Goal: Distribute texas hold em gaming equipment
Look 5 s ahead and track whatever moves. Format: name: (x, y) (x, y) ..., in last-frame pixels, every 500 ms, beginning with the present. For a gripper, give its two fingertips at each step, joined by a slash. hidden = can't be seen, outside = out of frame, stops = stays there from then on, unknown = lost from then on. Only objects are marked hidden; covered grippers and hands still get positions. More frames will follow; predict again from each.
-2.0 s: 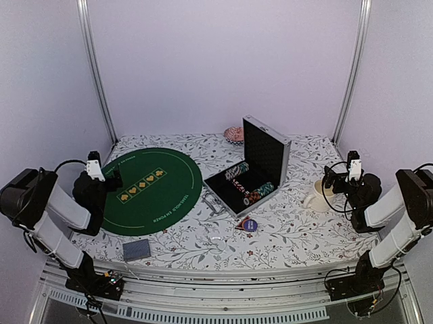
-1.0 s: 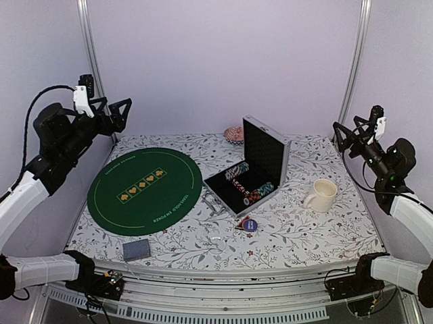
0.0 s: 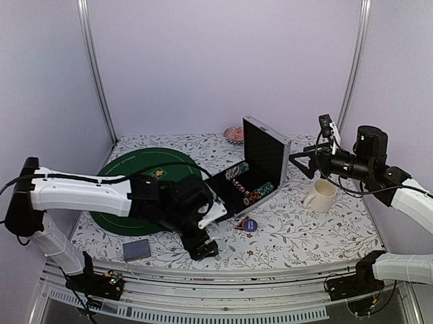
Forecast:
clear round dealer button: (216, 244) hidden hidden hidden hidden (215, 245) (206, 232) (158, 177) (119, 178) (122, 172) (122, 171)
robot's left gripper: (203, 228)/(216, 253) (214, 238)/(225, 263) (210, 234)/(221, 256) (208, 233)/(219, 256) (205, 232)/(217, 254) (210, 236)/(216, 248) (201, 221)/(209, 234) (150, 170)/(162, 175) (111, 174)/(123, 174) (117, 171)/(128, 171) (112, 162)/(131, 161)
robot's right gripper: (290, 157)/(303, 150) (290, 173)/(306, 165) (290, 175)/(305, 166) (289, 176)/(304, 167) stops

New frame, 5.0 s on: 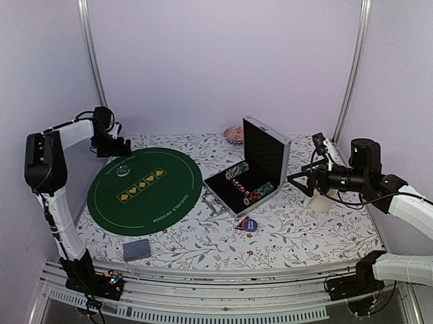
purple small blind button: (250, 225) (250, 225) (250, 225) (250, 225) hidden hidden hidden hidden (214, 193) (210, 192) (204, 190)
robot's left gripper: (111, 154)/(131, 153) (154, 151)/(174, 158) (168, 165)/(186, 171) (167, 163)/(186, 170) (167, 162)/(186, 169) (167, 163)/(186, 170) (168, 163)/(186, 170) (168, 163)/(186, 170) (173, 166)/(189, 173) (196, 177)/(195, 186) (197, 179)/(197, 184)
robot's right gripper: (288, 179)/(301, 170) (276, 170)/(289, 165) (237, 204)/(259, 198) (244, 224)/(263, 218) (245, 229)/(260, 224) (247, 228)/(259, 224) (246, 228)/(257, 224) (249, 222)/(260, 218) (232, 196)/(243, 189) (205, 190)/(215, 178) (197, 197)/(207, 183)

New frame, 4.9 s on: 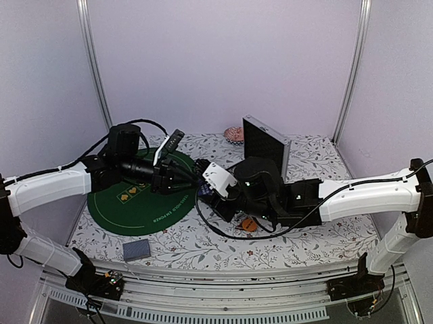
purple small blind button: (204, 190) (203, 190) (201, 190) (178, 169) (167, 177) (165, 176) (160, 175) stops
robot's left gripper: (197, 179)/(197, 185) (200, 186)/(200, 186) (199, 187)/(199, 187) (175, 169)/(175, 169) (166, 178)/(166, 178) (164, 177)/(164, 177) (159, 175)/(159, 175) stops
robot's right gripper: (199, 196)/(209, 183) (195, 193)/(205, 179) (198, 197)/(214, 175) (243, 172)/(267, 155) (266, 173)/(289, 161) (261, 181)/(284, 169) (246, 188)/(269, 180) (240, 221)/(262, 212) (236, 225)/(253, 217) (239, 228)/(256, 219) (241, 226)/(261, 216)

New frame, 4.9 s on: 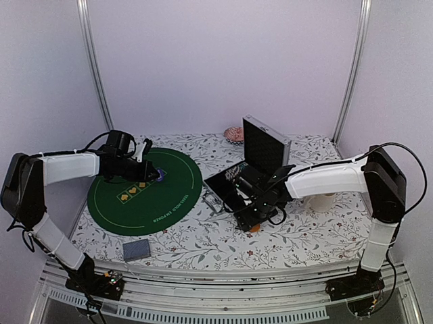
purple small blind button: (158, 175) (158, 175) (158, 175) (158, 175) (158, 174) (145, 180) (121, 201) (114, 216) stops
orange big blind button: (253, 226) hidden hidden hidden hidden hidden hidden hidden hidden (231, 190) (213, 182)
robot's left gripper: (157, 175)/(158, 175) (158, 175)/(158, 175) (158, 175)/(158, 175) (158, 175)/(158, 175) (158, 175)/(158, 175) (151, 180)/(151, 180) (116, 209)/(116, 209) (113, 216)/(113, 216) (101, 221)/(107, 204) (107, 156)/(117, 147) (182, 172)/(189, 181)
robot's right gripper: (240, 226)/(259, 216) (246, 233)/(264, 223) (247, 232)/(261, 224) (248, 231)/(259, 224) (248, 230)/(259, 224) (247, 222)/(258, 216) (251, 221)/(261, 214) (253, 222)/(263, 215) (251, 220)/(262, 212) (240, 202)/(251, 192) (203, 186)/(213, 172)

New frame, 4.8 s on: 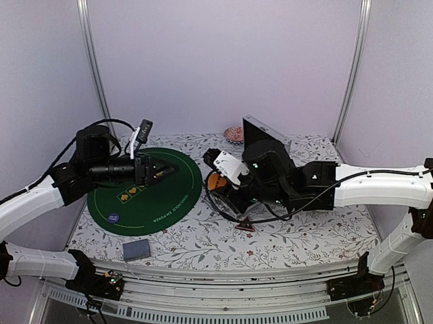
orange big blind button: (216, 182) (204, 184) (196, 185) (194, 186) (173, 181) (177, 183) (184, 185) stops
robot's left gripper: (169, 164)/(178, 167) (186, 174)/(192, 180) (193, 179)/(196, 182) (193, 182)/(193, 182) (168, 177)/(168, 177) (182, 179)/(182, 179) (174, 183)/(186, 178) (152, 147)/(170, 144) (139, 152)/(159, 154) (140, 156)/(160, 158) (139, 156)/(159, 159)
robot's right gripper: (213, 191)/(223, 177) (195, 193)/(205, 178) (195, 193)/(204, 177) (194, 200)/(211, 172) (210, 194)/(234, 167) (218, 199)/(243, 172) (220, 196)/(246, 171) (237, 168)/(258, 159) (238, 191)/(256, 183) (243, 198)/(257, 191) (243, 200)/(256, 194)

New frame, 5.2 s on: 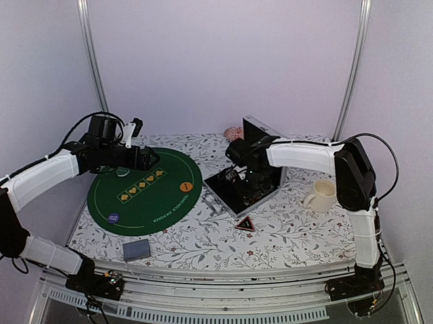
stack of red and black poker chips: (252, 198) hidden hidden hidden (223, 181) (211, 191) (204, 196) (202, 197) stops
robot's left gripper: (139, 156)/(159, 159) (140, 156)/(160, 159) (140, 157)/(160, 160) (143, 157)/(161, 160) (169, 154)/(181, 173) (199, 178)/(202, 215) (203, 184)/(205, 208) (202, 185)/(204, 204) (203, 184)/(205, 203) (202, 189)/(204, 201) (203, 190)/(205, 203)
robot's right gripper: (242, 201)/(255, 194) (239, 202)/(251, 195) (244, 206)/(255, 199) (246, 203)/(253, 199) (224, 182)/(231, 181) (206, 198)/(211, 199) (200, 200)/(204, 201) stops

